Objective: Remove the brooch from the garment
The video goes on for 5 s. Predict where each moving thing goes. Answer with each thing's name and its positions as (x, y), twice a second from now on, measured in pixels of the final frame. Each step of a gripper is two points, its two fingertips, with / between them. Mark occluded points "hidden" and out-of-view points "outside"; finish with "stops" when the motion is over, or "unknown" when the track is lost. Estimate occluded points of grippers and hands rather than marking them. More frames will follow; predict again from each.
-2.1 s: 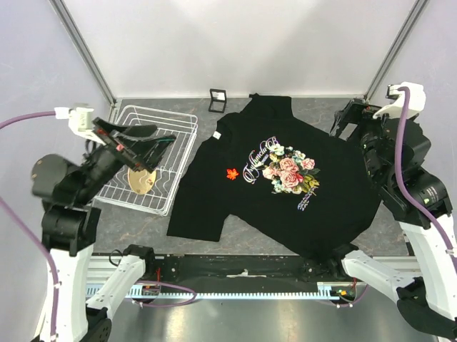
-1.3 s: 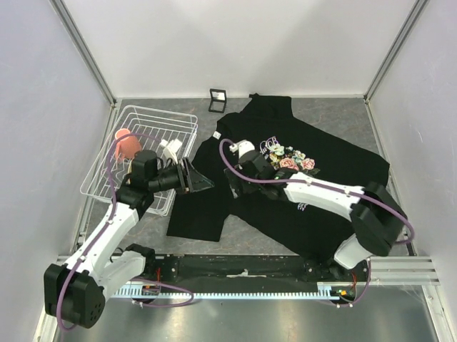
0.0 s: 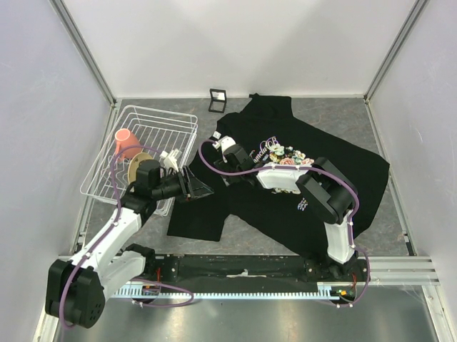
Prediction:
robot's left gripper: (207, 193)/(213, 190) (211, 196)/(217, 193) (215, 192)/(221, 189) (213, 191)/(220, 189) (213, 191)/(220, 189) (215, 190)/(222, 187) (215, 189)/(221, 187) (214, 188)/(221, 186) (214, 190)/(220, 187) (216, 189)/(222, 186) (212, 195)/(218, 192)
robot's right gripper: (226, 175)/(239, 167) (227, 175)/(238, 168) (227, 173)/(237, 167) (225, 175)/(235, 169) (228, 172)/(230, 171) (229, 173)/(234, 171) (227, 175)/(236, 171) (224, 172)/(234, 168) (228, 169)/(232, 168) (235, 173)/(238, 172) (225, 170)/(236, 166)

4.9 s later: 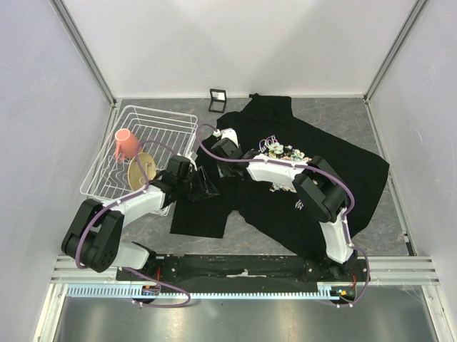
robot's left gripper: (213, 194)/(219, 192) (212, 199)/(218, 197) (212, 199)/(218, 196) (216, 185)/(222, 182) (220, 179)/(225, 176) (223, 180)/(227, 177) (230, 180)/(234, 178) (235, 178)/(238, 176) (240, 175)/(244, 173) (244, 175)/(248, 173) (244, 175)/(247, 174)
robot's right gripper: (225, 169)/(236, 166) (227, 170)/(237, 167) (230, 168)/(235, 167) (228, 170)/(232, 170) (237, 173)/(237, 173) (241, 175)/(244, 176) (248, 181)/(253, 183) (246, 172)/(254, 174) (246, 172)/(251, 173) (248, 175)/(252, 176) (247, 176)/(250, 176)

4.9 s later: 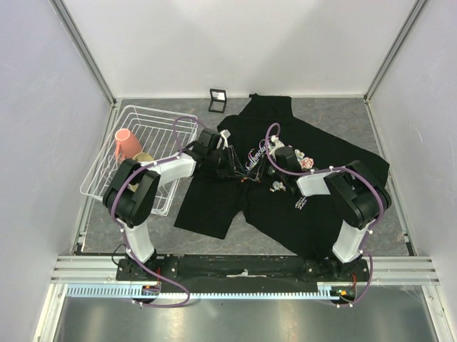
robot's left gripper: (244, 175)/(247, 174) (245, 173)/(246, 173) (243, 173)/(243, 173) (244, 174)/(244, 174) (245, 175)/(245, 175) (244, 175)/(244, 175) (242, 174)/(242, 174) (239, 169)/(242, 168) (230, 169)/(232, 168) (222, 171)/(224, 171) (218, 169)/(220, 169)

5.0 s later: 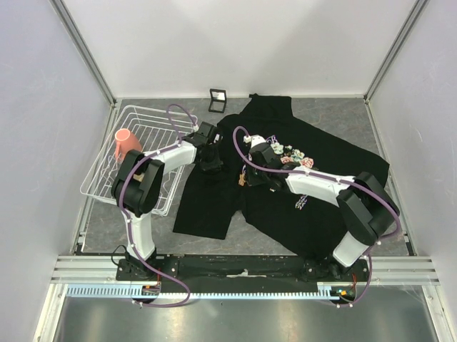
red maple leaf brooch: (242, 179) (258, 172) (261, 175) (251, 190) (247, 192) (243, 194) (243, 196) (241, 196) stops
robot's left gripper: (218, 169)/(219, 169) (209, 168)/(210, 167) (222, 159)/(230, 157) (229, 187)/(234, 188) (234, 194)/(236, 195) (241, 197)/(241, 198) (242, 199)/(242, 199) (239, 198)/(239, 198) stops
robot's right gripper: (246, 177)/(246, 177) (265, 162)/(265, 162) (270, 175)/(270, 175) (258, 188)/(258, 188) (253, 190)/(253, 190) (250, 193)/(250, 193) (249, 196)/(250, 194) (245, 198)/(247, 191) (240, 199)/(242, 195) stops

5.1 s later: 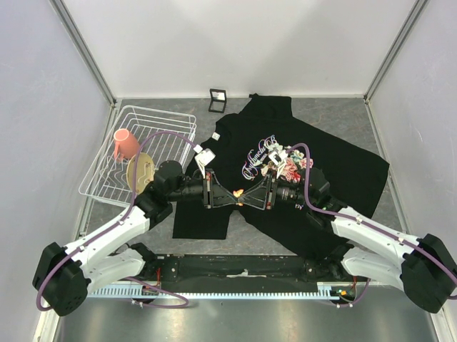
red maple leaf brooch: (239, 197) (238, 198) (237, 197) (236, 191) (234, 191) (230, 191) (226, 195) (225, 200) (225, 202) (225, 202) (229, 200)
robot's left gripper: (239, 200)/(239, 200) (238, 200)/(238, 200) (237, 200)/(237, 200) (234, 194)/(234, 194) (235, 193)/(235, 193) (228, 192)/(228, 192) (224, 196)/(224, 196) (222, 203)/(222, 203) (223, 204)/(223, 204) (222, 203)/(222, 203) (219, 202)/(221, 194)
robot's right gripper: (238, 200)/(239, 197) (237, 200)/(238, 199) (237, 199)/(237, 198) (240, 200)/(243, 194) (245, 197)/(253, 187) (246, 194)/(255, 184) (232, 209)/(239, 193) (230, 203)/(234, 194) (226, 205)/(228, 199) (227, 202)/(227, 200) (231, 201)/(232, 199)

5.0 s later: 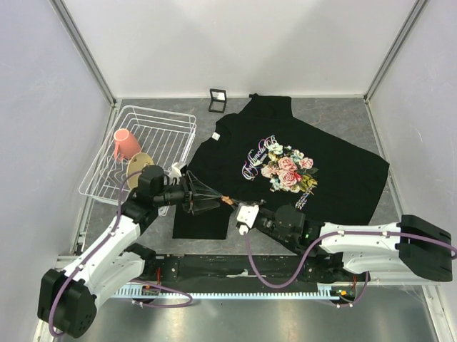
red maple leaf brooch: (228, 200) (237, 195) (232, 205) (232, 206) (232, 204) (231, 199) (231, 198) (229, 194) (222, 177) stops
robot's left gripper: (219, 203)/(221, 194) (213, 191)/(217, 192) (221, 198)/(223, 202) (228, 201)/(229, 204) (231, 203)/(231, 203) (230, 199)/(230, 199) (230, 198)/(230, 198) (228, 193)/(230, 195) (208, 177)/(216, 179) (213, 185)/(216, 185) (215, 182)/(216, 181)
robot's right gripper: (230, 201)/(231, 200) (241, 196)/(241, 195) (236, 211)/(236, 210) (235, 212)/(235, 211) (235, 211)/(235, 209) (237, 203)/(237, 197) (236, 202)/(236, 200) (234, 200)/(234, 200) (227, 181)/(227, 181) stops

